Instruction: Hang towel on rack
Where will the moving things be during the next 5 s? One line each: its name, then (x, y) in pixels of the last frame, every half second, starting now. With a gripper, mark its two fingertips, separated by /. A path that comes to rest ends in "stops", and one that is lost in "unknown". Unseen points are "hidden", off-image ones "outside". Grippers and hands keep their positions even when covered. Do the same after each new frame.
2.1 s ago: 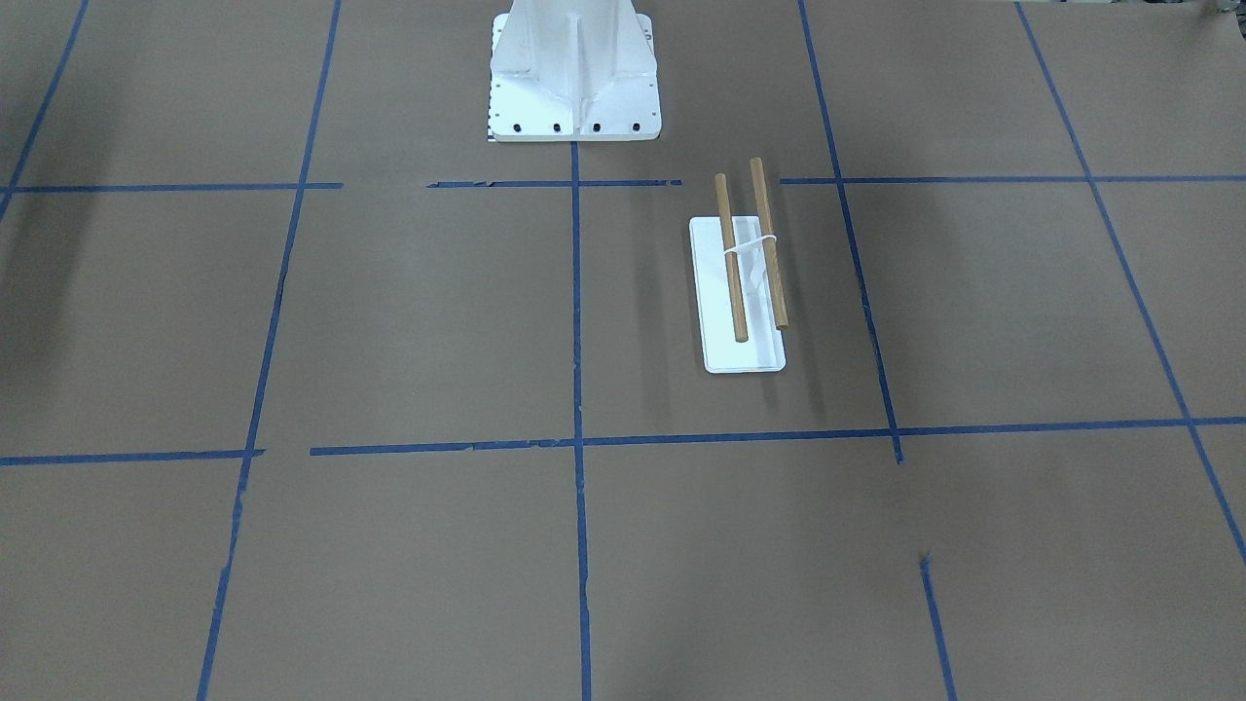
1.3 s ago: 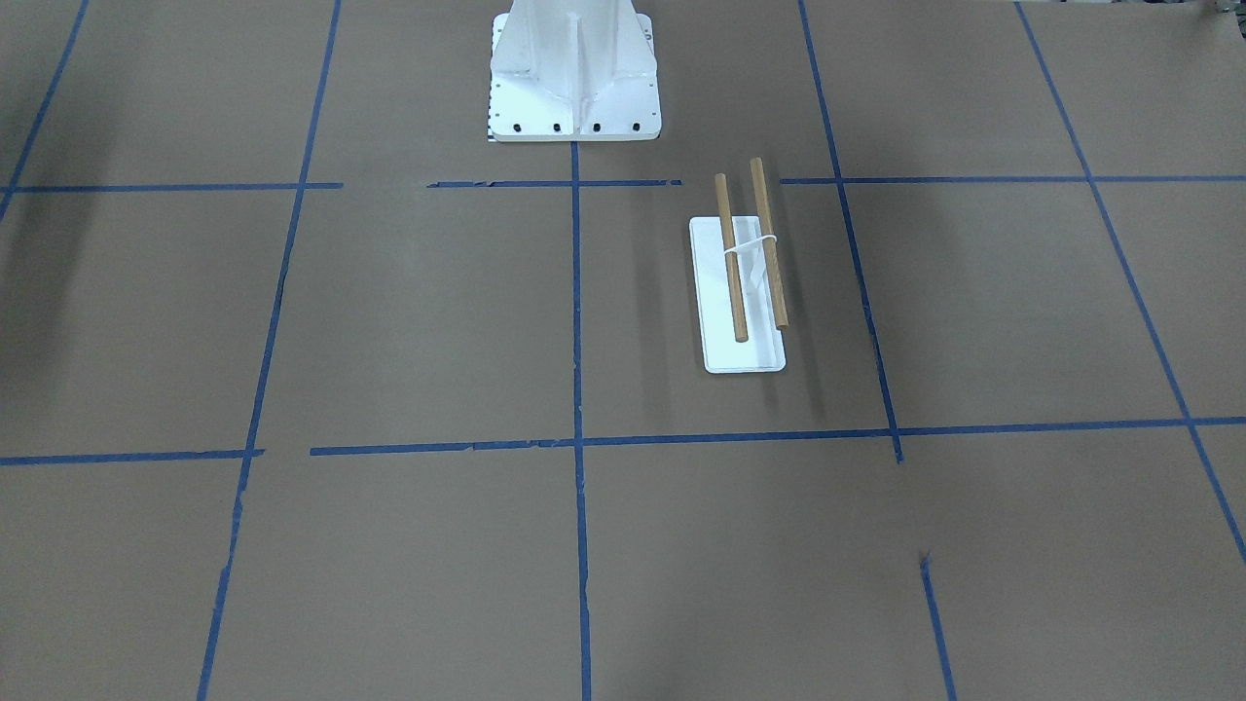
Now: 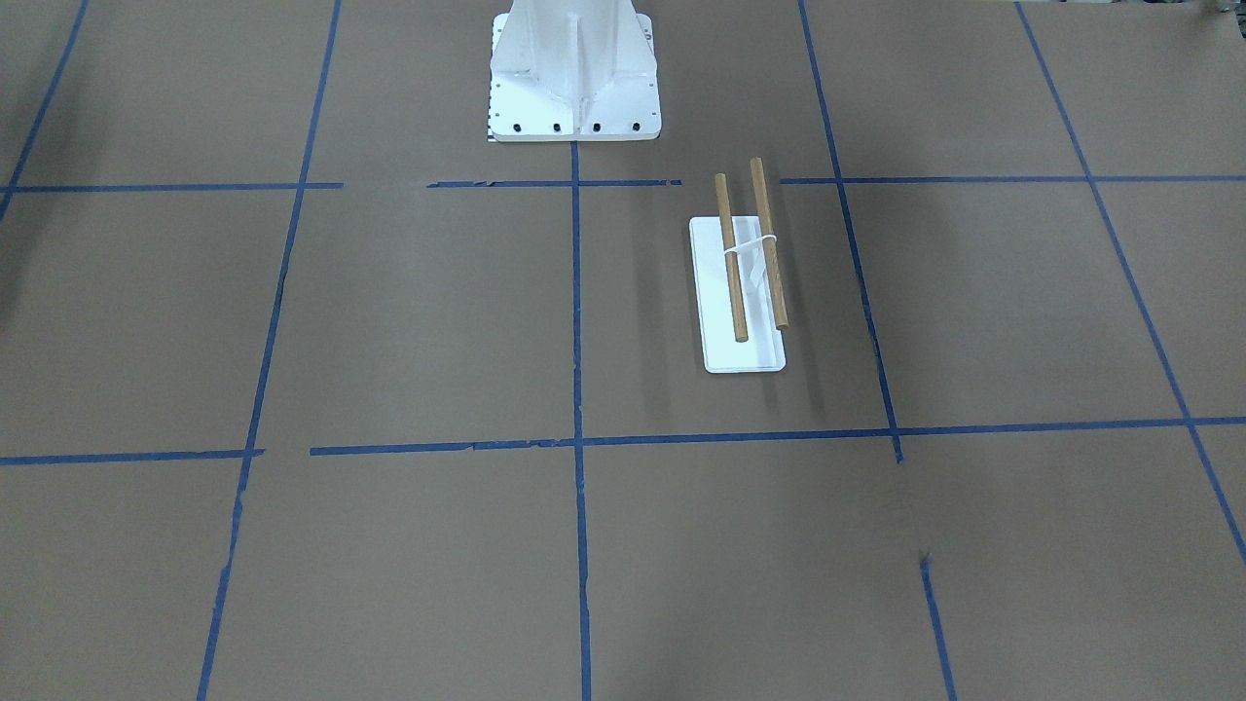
purple towel: hidden hidden hidden hidden hidden hidden (290, 257) (422, 241) (502, 236) stops
left gripper: outside outside outside outside outside outside (172, 145)/(180, 133) (338, 128)/(346, 118) (453, 118)/(463, 110) (473, 108)/(483, 100) (481, 102)/(491, 94)
right gripper: outside outside outside outside outside outside (1155, 250)/(1197, 260) (974, 226)/(1029, 233) (757, 175)/(821, 175) (625, 167)/(686, 156) (532, 161)/(584, 140)

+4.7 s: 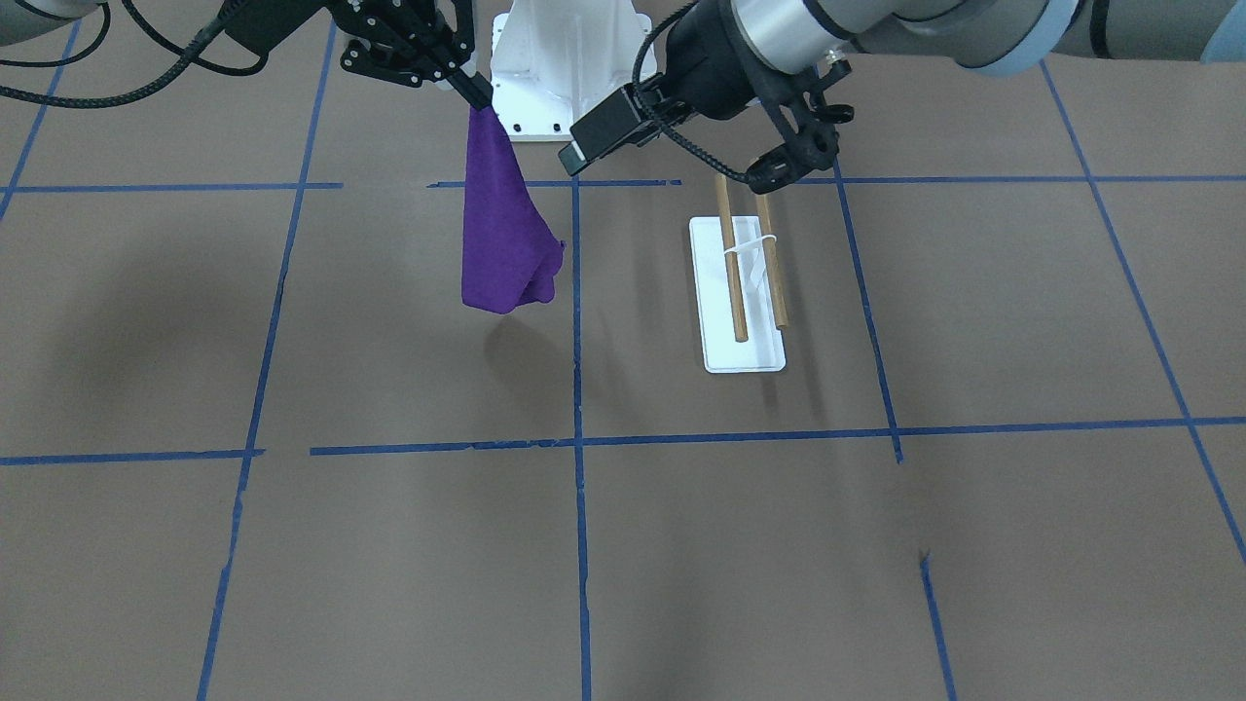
purple towel: (504, 230) (513, 228) (516, 229) (519, 233) (523, 238) (546, 246) (623, 261) (700, 276) (740, 288) (740, 297) (740, 306)
left gripper: (479, 103)/(489, 95) (482, 101)/(492, 94) (483, 101)/(493, 93) (459, 104)/(490, 83) (429, 107)/(486, 69) (382, 116)/(458, 69) (290, 143)/(366, 107) (197, 169)/(273, 146) (142, 185)/(218, 168) (127, 188)/(203, 174) (111, 191)/(187, 179)
right gripper: (567, 166)/(627, 148) (502, 157)/(548, 134) (485, 151)/(516, 128) (490, 148)/(507, 127) (499, 144)/(503, 127) (539, 150)/(534, 134) (661, 178)/(661, 164) (784, 206)/(788, 193) (863, 235)/(875, 223) (895, 265)/(922, 255) (928, 295)/(969, 286)

